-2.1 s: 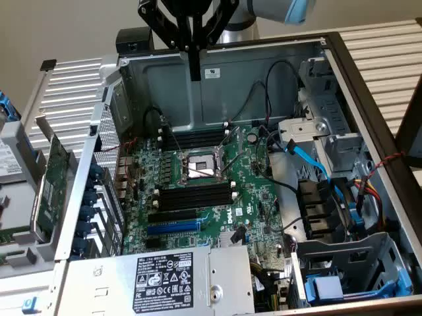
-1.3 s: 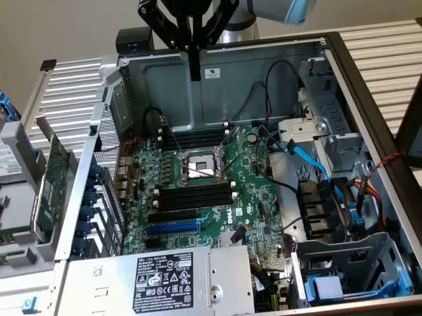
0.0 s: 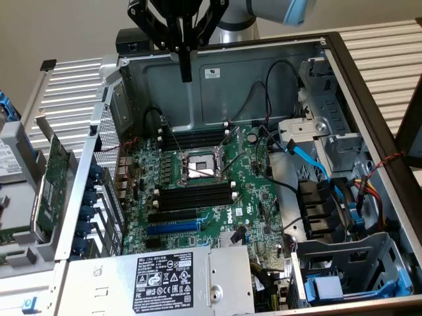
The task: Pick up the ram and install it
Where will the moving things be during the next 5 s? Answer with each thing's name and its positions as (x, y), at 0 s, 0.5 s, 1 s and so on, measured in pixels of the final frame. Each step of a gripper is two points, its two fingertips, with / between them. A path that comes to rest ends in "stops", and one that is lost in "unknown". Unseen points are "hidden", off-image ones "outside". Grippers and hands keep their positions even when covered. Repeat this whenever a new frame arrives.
black two-finger gripper: (185, 82)/(190, 81) (179, 82)/(184, 82) (172, 83)/(177, 83) (165, 84)/(171, 84) (159, 85)/(164, 85) (151, 87)/(156, 87) (138, 91)/(144, 90) (126, 94)/(131, 93) (114, 97)/(120, 96) (103, 100)/(108, 99) (89, 102)/(95, 102)

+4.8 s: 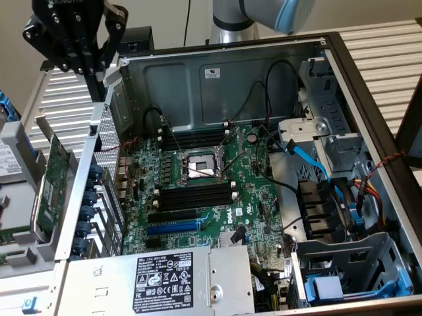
black two-finger gripper: (96, 101)/(102, 101) (79, 104)/(85, 103) (63, 107)/(69, 106) (47, 110)/(53, 108) (31, 113)/(37, 111) (16, 116)/(21, 114) (0, 119)/(5, 117) outside outside outside outside

